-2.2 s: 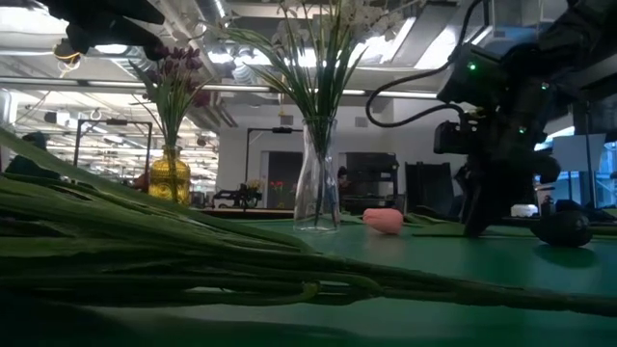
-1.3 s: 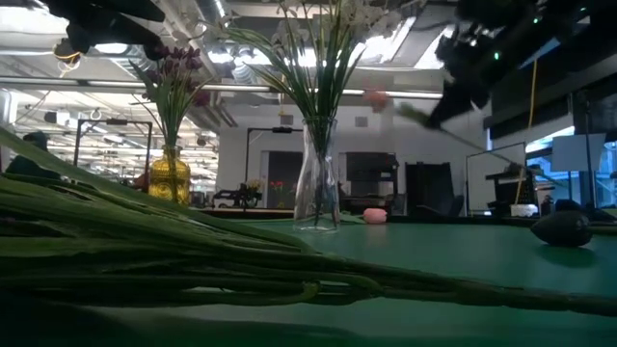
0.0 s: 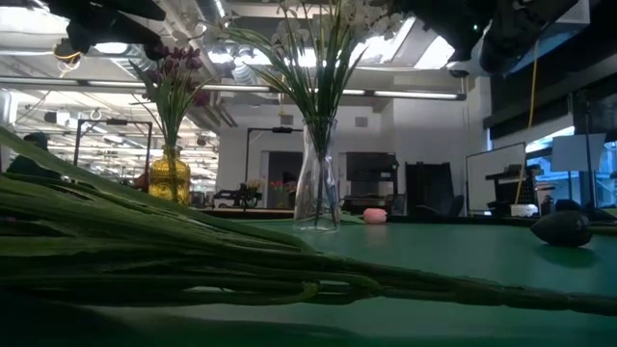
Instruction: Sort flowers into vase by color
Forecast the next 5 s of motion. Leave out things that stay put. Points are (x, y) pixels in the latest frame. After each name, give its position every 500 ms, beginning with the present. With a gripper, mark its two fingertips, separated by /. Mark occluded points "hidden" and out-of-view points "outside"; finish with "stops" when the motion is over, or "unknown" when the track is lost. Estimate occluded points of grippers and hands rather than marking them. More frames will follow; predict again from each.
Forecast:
pink tulip: (345, 39) (334, 53) (330, 75) (329, 94) (329, 100) stops
dark purple tulip: (577, 228) (577, 228) (577, 228) (577, 228) (577, 228) (577, 228) (577, 228) (577, 228) (575, 228) (559, 213) (528, 151)
robot's left gripper: (161, 39)/(165, 18) (161, 39)/(165, 18) (161, 39)/(165, 18) (161, 39)/(165, 18) (161, 39)/(165, 17) (161, 39)/(165, 18) (161, 39)/(165, 18) (161, 39)/(165, 18) (161, 39)/(165, 17) (161, 38)/(166, 15) (163, 28)/(167, 4)
robot's right gripper: outside outside outside (318, 19)/(312, 33) (351, 26)/(337, 59) (412, 83)/(410, 109) (529, 145)/(536, 170) outside outside outside (506, 143)/(507, 144)

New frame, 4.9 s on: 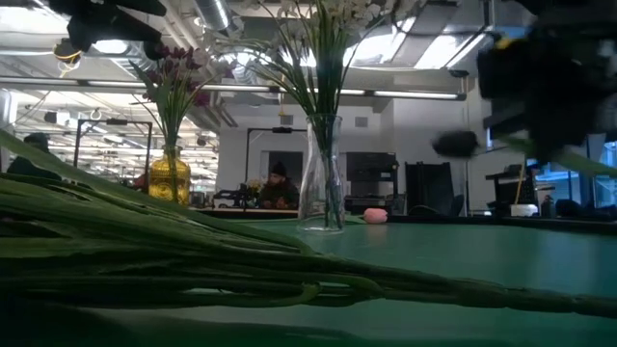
dark purple tulip: (528, 151) hidden hidden hidden hidden hidden hidden hidden (150, 12) (158, 14) (170, 19)
robot's left gripper: (162, 36)/(166, 13) outside outside outside outside outside outside outside outside outside outside
robot's right gripper: (539, 167)/(539, 168) (439, 60)/(439, 61) outside outside outside outside outside outside outside outside outside

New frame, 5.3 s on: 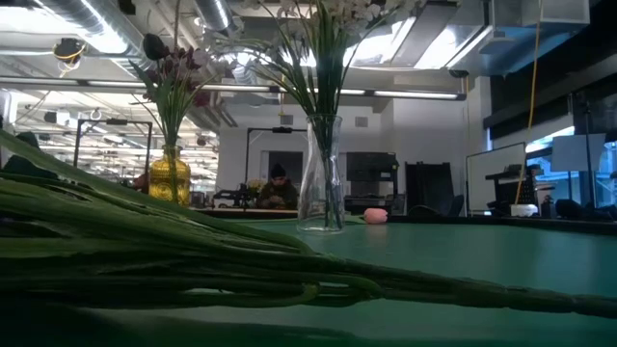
dark purple tulip: (177, 21) (178, 25) (181, 31) (189, 45) (194, 67) (198, 85) (201, 98) (188, 104) stops
robot's left gripper: outside (176, 15)/(176, 15) (185, 27)/(185, 27) (195, 37)/(195, 37) (207, 57)/(207, 57) (208, 89)/(208, 89) (204, 99)/(206, 99) (192, 99)/(201, 98) (195, 97)/(205, 92) (184, 93)/(193, 87) (170, 99)/(178, 94)
robot's right gripper: outside (377, 10)/(377, 26) (373, 35)/(375, 48) (375, 51)/(376, 63) stops

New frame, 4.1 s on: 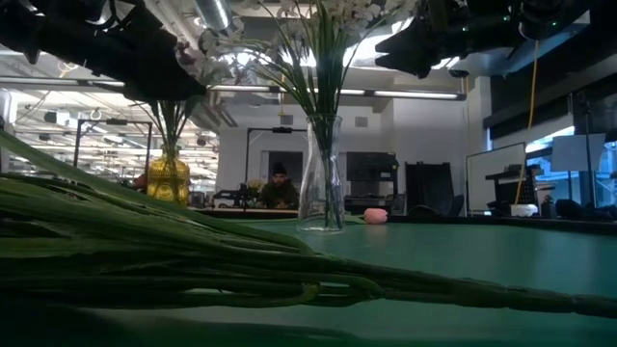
pink tulip: (353, 219) (353, 219) (353, 219) (353, 219) (353, 219) (353, 219) (353, 219) (353, 219) (354, 219) (375, 193) (393, 186)
robot's left gripper: (195, 96)/(205, 91) (180, 90)/(189, 85) (165, 100)/(173, 94) (152, 89)/(152, 71) (151, 83)/(150, 63) (154, 88)/(153, 69) (154, 86)/(154, 66) (155, 84)/(155, 64) (155, 83)/(155, 62) (156, 81)/(156, 60) (174, 4)/outside
robot's right gripper: (375, 49)/(376, 63) (375, 49)/(376, 63) (375, 50)/(376, 64) (375, 53)/(377, 67) (382, 134)/(385, 137) (377, 179)/(379, 176) (355, 204)/(354, 198) (360, 223)/(358, 215) (365, 223)/(365, 221) (389, 196)/(389, 196) (416, 144)/(416, 144)

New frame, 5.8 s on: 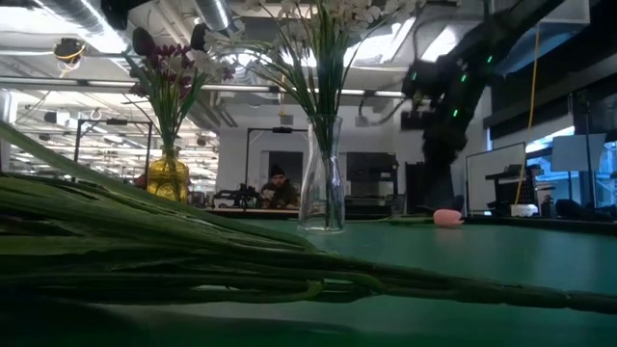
pink tulip: (415, 220) (409, 219) (409, 219) (409, 219) (416, 217) (427, 190) (420, 116) (407, 46) (399, 17) hidden hidden
robot's left gripper: outside outside outside (185, 4)/outside (185, 8)/outside (185, 8)/outside outside outside outside outside outside
robot's right gripper: (424, 185)/(424, 185) (405, 217)/(406, 213) (388, 193)/(390, 191) (399, 223)/(402, 222) (410, 225)/(411, 225) (437, 206)/(437, 206) (414, 122)/(414, 123) (405, 60)/(405, 60) (387, 15)/(387, 15) (372, 4)/(372, 4) outside

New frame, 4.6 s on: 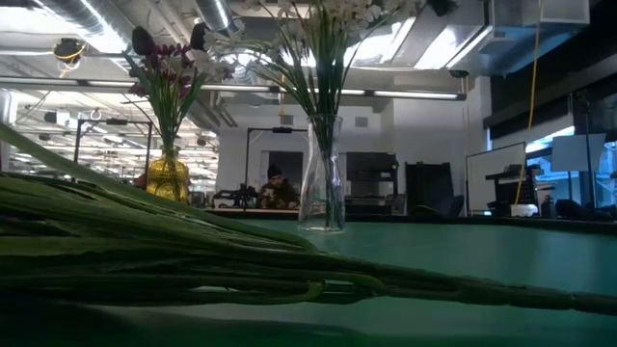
robot's right gripper: outside outside outside outside outside outside outside outside outside outside outside/(425, 3)

